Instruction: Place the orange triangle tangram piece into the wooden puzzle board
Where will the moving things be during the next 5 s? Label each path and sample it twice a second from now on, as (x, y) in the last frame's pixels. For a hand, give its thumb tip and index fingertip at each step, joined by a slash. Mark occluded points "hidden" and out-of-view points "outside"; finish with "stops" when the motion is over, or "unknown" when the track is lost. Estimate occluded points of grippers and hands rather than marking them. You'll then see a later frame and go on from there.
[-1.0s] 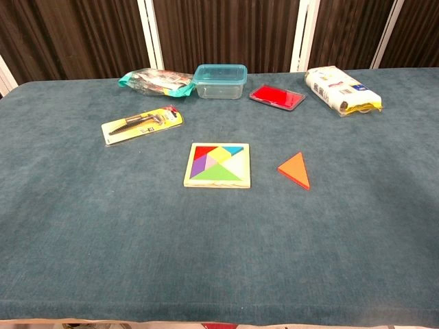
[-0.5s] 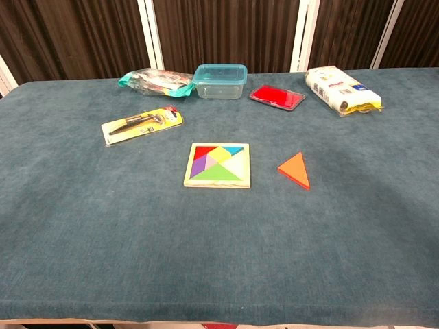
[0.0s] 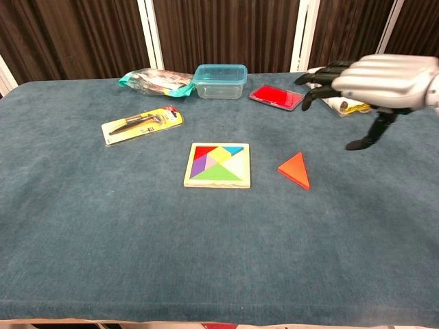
orange triangle tangram piece: (296, 170) (296, 170) (296, 170) (296, 170) (291, 164) (263, 136) (244, 139) (239, 149) (238, 154) (237, 157) (236, 159)
five-fingered robot hand: (348, 147)/(304, 109) (328, 170)/(289, 144) (313, 175)/(279, 154) (311, 179)/(283, 163) (305, 173)/(279, 156) (275, 146)/(252, 127) (255, 149)/(234, 129) (250, 159)/(228, 140) (248, 163)/(227, 144) (247, 165)/(226, 146) (246, 168)/(225, 148)

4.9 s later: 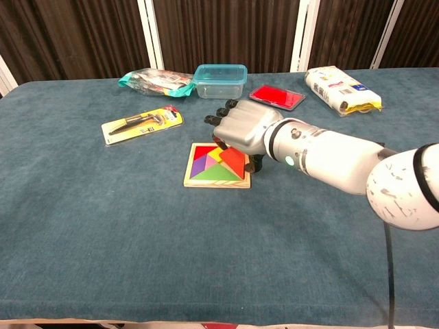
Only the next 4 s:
five-fingered robot hand: (246, 167)/(225, 148) (246, 169)/(224, 151) (247, 168)/(223, 149) (250, 162)/(222, 139) (262, 152)/(233, 128) (251, 164)/(225, 144) (254, 159)/(224, 136) (314, 150)/(286, 102) (402, 140)/(379, 58)

